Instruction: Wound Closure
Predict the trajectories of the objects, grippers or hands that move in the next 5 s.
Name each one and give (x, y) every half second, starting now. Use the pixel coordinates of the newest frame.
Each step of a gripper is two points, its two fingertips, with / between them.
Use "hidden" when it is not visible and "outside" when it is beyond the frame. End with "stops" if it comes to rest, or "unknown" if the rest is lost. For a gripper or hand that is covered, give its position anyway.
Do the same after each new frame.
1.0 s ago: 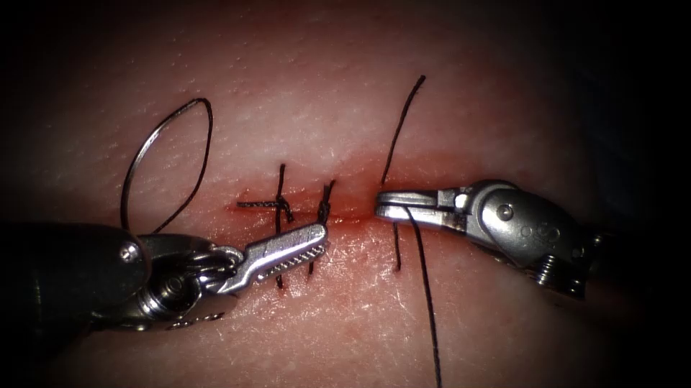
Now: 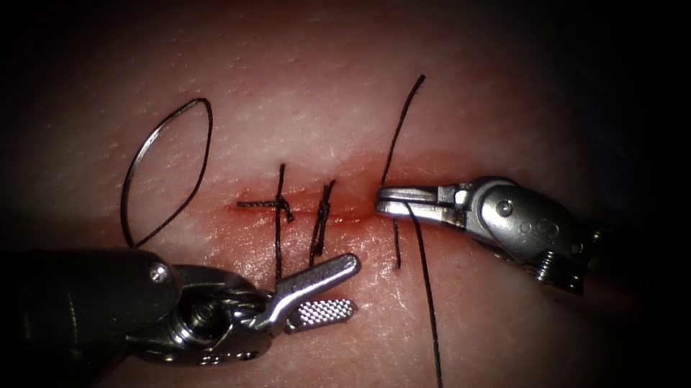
black suture thread: (417, 242) (412, 244) (408, 246) (407, 246) (403, 247) (386, 256) (327, 267) (283, 246) (243, 217) (223, 192) (221, 185)
left gripper: (357, 262)/(353, 309) (407, 322)/(402, 353) (446, 371)/(441, 387) outside outside (414, 382)/(412, 384) (348, 353)/(346, 363) (297, 320)/(295, 332) (250, 285)/(248, 298) (221, 237)/(219, 248) (222, 221)/(220, 237)
right gripper: (379, 193)/(378, 207) (374, 194)/(372, 208) (369, 194)/(366, 208) (366, 193)/(364, 206) (367, 193)/(365, 206) (372, 195)/(371, 209) (379, 200)/(377, 214) (399, 184)/(393, 224) (422, 161)/(412, 237) (433, 153)/(421, 243) (428, 157)/(417, 246)

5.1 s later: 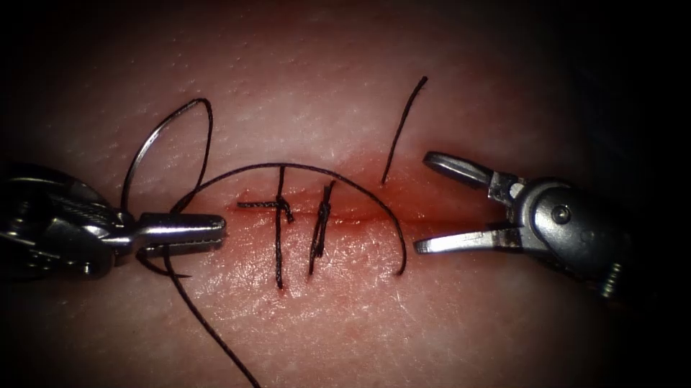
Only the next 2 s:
black suture thread: (221, 185) (257, 211) (289, 244) (279, 212) (265, 189)
left gripper: (225, 224)/(222, 241) (282, 275)/(278, 292) (320, 323)/(313, 342) (323, 260)/(316, 278) (299, 205)/(293, 223)
right gripper: (425, 158)/(416, 247) (382, 94)/(378, 169) (322, 143)/(323, 157) (311, 190)/(313, 203) (321, 208)/(322, 222)

